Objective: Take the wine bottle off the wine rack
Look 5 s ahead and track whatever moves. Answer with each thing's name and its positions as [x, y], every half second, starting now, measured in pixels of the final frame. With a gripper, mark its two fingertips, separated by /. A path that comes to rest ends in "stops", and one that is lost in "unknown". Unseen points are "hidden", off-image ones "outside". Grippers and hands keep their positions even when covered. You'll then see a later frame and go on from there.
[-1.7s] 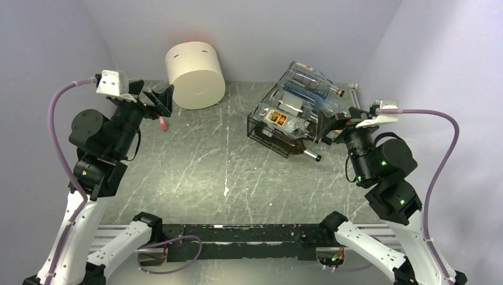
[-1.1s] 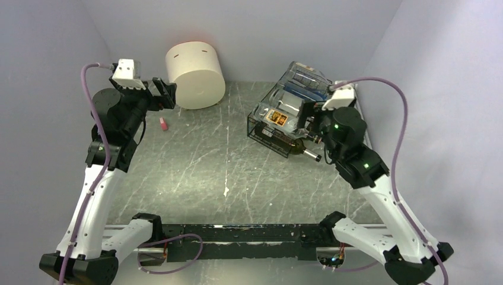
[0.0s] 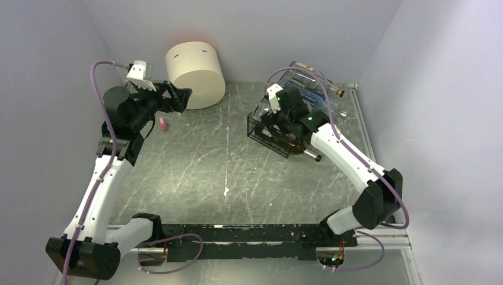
square clear bottle with gold label: [282, 121] [282, 121] [282, 121] [282, 121] [282, 121] [280, 117] [263, 115] [247, 114] [249, 109] [260, 107] [256, 110]
robot's left gripper: [169, 86]/[191, 90] [174, 88]/[196, 93] [174, 88]/[196, 93] [176, 88]/[197, 93] [176, 88]/[197, 93] [177, 89]/[198, 94] [186, 93]/[205, 97] [212, 106]/[222, 106] [212, 102]/[227, 113] [213, 119]/[225, 144] [249, 135]/[250, 156]
robot's right gripper: [275, 131]/[293, 118] [274, 127]/[287, 111] [275, 127]/[286, 111] [275, 128]/[284, 114] [275, 128]/[283, 115] [276, 127]/[285, 113] [259, 125]/[270, 113] [237, 116]/[251, 109] [240, 104]/[254, 109] [254, 98]/[264, 109] [245, 101]/[254, 112]

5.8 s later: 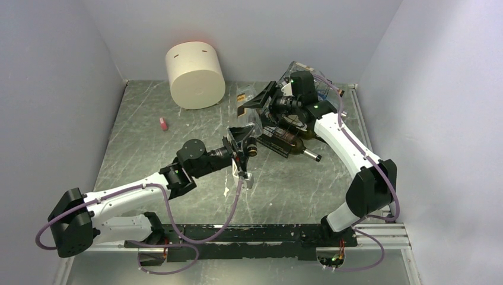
square clear bottle with gold label: [249, 115] [243, 116] [225, 131] [203, 122] [181, 110] [181, 116] [181, 120] stops
robot's left gripper: [255, 127]/[256, 141] [255, 134]/[256, 139] [239, 134]/[241, 141] [207, 100]/[214, 105] [173, 85]/[180, 86] [176, 93]/[183, 96] [178, 96]/[184, 98] [178, 97]/[184, 99] [159, 80]/[181, 88] [158, 74]/[185, 86] [176, 79]/[202, 94]
robot's right gripper: [244, 107]/[252, 119] [239, 107]/[247, 119] [233, 102]/[246, 115] [278, 78]/[292, 92] [299, 78]/[321, 83] [298, 82]/[320, 87] [296, 85]/[318, 89] [295, 86]/[316, 89] [295, 86]/[316, 90] [301, 110]/[325, 111] [296, 125]/[319, 113]

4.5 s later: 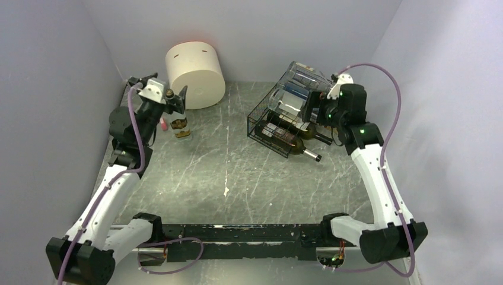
round clear bottle with silver cap: [294, 106] [294, 106] [294, 106] [294, 106] [294, 106] [294, 106] [294, 106] [295, 105] [295, 104] [294, 102] [269, 100]
robot's left gripper: [158, 74]/[186, 86] [176, 79]/[202, 94] [179, 80]/[204, 96] [182, 82]/[206, 97] [183, 82]/[207, 98] stops
robot's right gripper: [301, 111]/[325, 112] [297, 125]/[319, 113] [318, 107]/[338, 118] [322, 112]/[325, 130] [317, 111]/[316, 126] [314, 111]/[312, 124] [316, 111]/[314, 118] [317, 110]/[315, 116] [316, 109]/[314, 115] [317, 107]/[315, 113] [312, 97]/[310, 103]

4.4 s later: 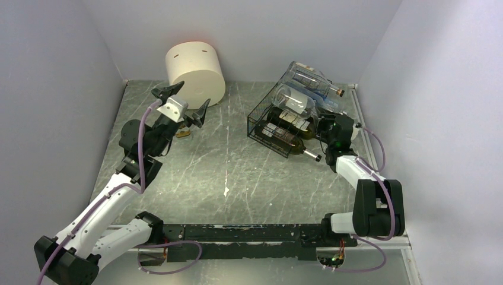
round clear bottle with silver cap: [297, 102] [272, 100] [247, 98] [226, 107] [212, 118] [206, 120] [202, 122] stops
robot's left gripper: [185, 82]/[209, 98] [186, 82]/[210, 98] [185, 82]/[209, 98] [178, 82]/[202, 95] [173, 81]/[198, 93] [139, 82]/[166, 85] [130, 84]/[158, 85] [131, 84]/[159, 85] [133, 84]/[160, 85] [135, 84]/[162, 85] [137, 84]/[164, 85]
robot's right gripper: [317, 107]/[315, 113] [314, 99]/[312, 105] [279, 83]/[278, 90] [245, 99]/[247, 106] [224, 103]/[231, 105] [201, 102]/[208, 101] [190, 104]/[198, 101] [192, 105]/[199, 102] [192, 105]/[199, 102] [187, 103]/[206, 97] [210, 93]/[235, 87]

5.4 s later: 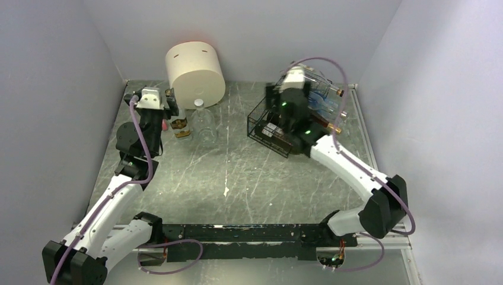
tall slim clear bottle: [307, 97] [307, 97] [307, 97] [307, 97] [305, 96] [304, 94] [300, 89] [278, 85] [253, 87] [240, 92] [230, 100]
robot's left gripper: [146, 85]/[171, 88] [153, 86]/[177, 89] [158, 86]/[181, 91] [158, 86]/[182, 91] [158, 86]/[182, 91] [159, 87]/[182, 91] [159, 87]/[183, 91] [159, 87]/[183, 91] [152, 85]/[178, 89] stops
robot's right gripper: [272, 92]/[297, 91] [336, 100]/[346, 116] [328, 102]/[327, 118] [326, 102]/[323, 113] [325, 100]/[323, 105] [324, 102]/[322, 106] [328, 94]/[325, 98] [303, 84]/[301, 89] [281, 75]/[281, 80] [259, 72]/[264, 75] [229, 80]/[237, 79]

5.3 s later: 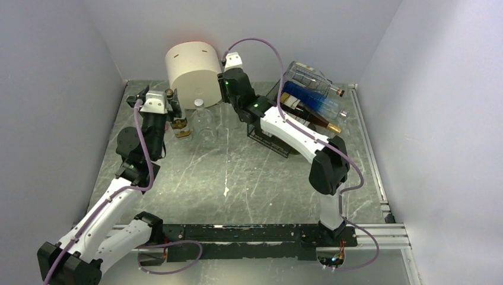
tall slim clear bottle: [227, 106] [223, 113] stops
robot's right gripper: [224, 88]/[232, 86] [214, 98]/[221, 96] [214, 103]/[222, 100] [214, 93]/[237, 86] [297, 93]/[320, 97] [330, 100]/[338, 115] [333, 85]/[335, 101] [333, 85]/[331, 99] [333, 83]/[331, 92] [334, 85]/[332, 90] [334, 89]/[331, 94]

